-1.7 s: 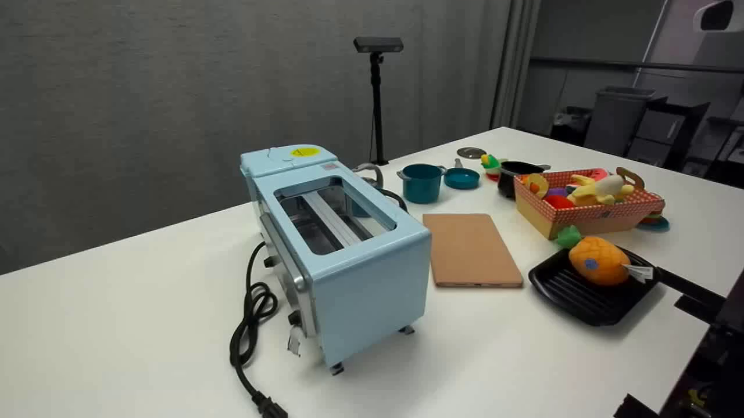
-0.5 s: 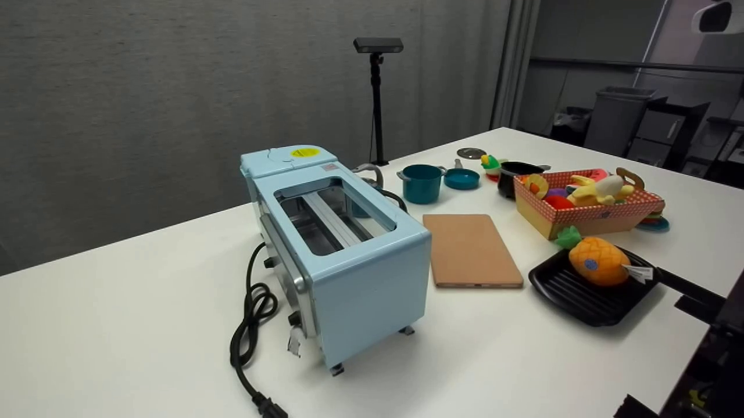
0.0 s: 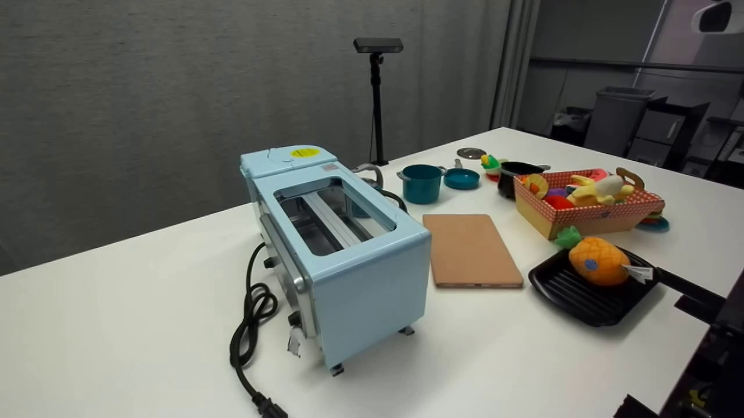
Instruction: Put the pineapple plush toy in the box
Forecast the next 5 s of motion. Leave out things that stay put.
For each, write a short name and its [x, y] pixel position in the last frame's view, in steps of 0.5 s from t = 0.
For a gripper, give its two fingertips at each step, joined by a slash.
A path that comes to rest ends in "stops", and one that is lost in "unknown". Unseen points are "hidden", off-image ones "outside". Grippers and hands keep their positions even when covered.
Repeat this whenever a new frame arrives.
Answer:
robot gripper: outside outside outside outside outside [695, 293]/[701, 265] [679, 280]/[693, 253] [660, 263]/[683, 239] [654, 254]/[683, 232] [652, 244]/[685, 226] [652, 224]/[688, 210]

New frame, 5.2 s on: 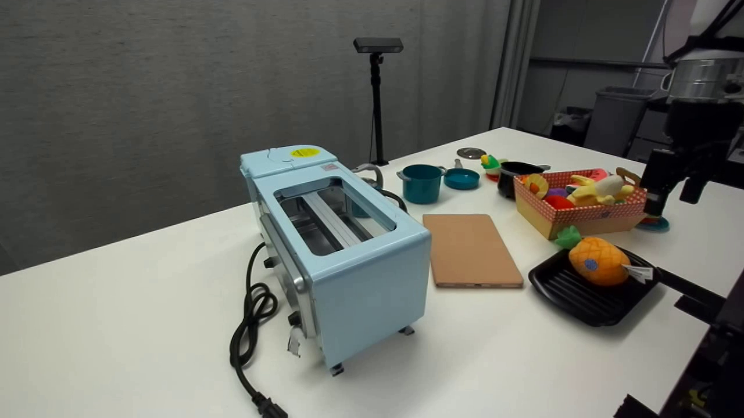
pineapple plush toy: [595, 258] [595, 258] [595, 258] [595, 258] [595, 258] [595, 258] [595, 258] [590, 263] [580, 264] [581, 264] [585, 254]
robot gripper: [652, 215]/[689, 202] [652, 206]/[689, 194] [653, 210]/[690, 198] [650, 218]/[687, 204] [642, 230]/[678, 215] [633, 242]/[669, 226] [622, 256]/[654, 236] [606, 280]/[629, 256] [591, 284]/[606, 260] [591, 283]/[600, 264] [594, 272]/[601, 255]

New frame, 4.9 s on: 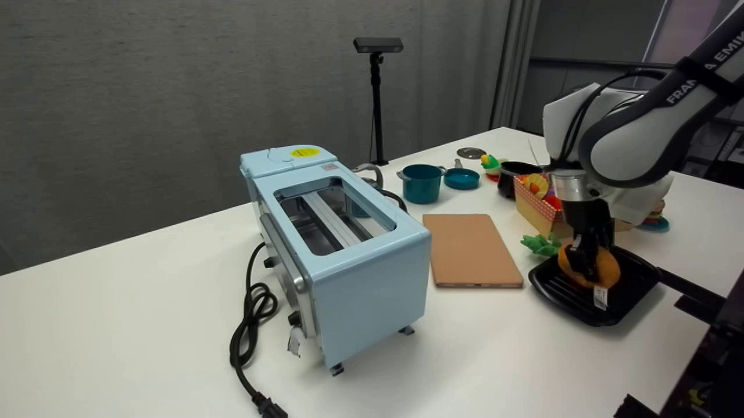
pineapple plush toy: [581, 262] [595, 232] [617, 203] [648, 163] [661, 152] [655, 149] [635, 144] [618, 130] [614, 110] [596, 127] [571, 157]
robot gripper: [591, 280]/[598, 262] [604, 249]/[612, 234] [626, 219]/[635, 204] [653, 178]/[664, 165] [664, 167]/[675, 154] [656, 163]/[668, 151] [635, 159]/[648, 147] [615, 144]/[628, 134] [607, 122]/[630, 113] [618, 124]/[654, 116] [634, 135]/[684, 126]

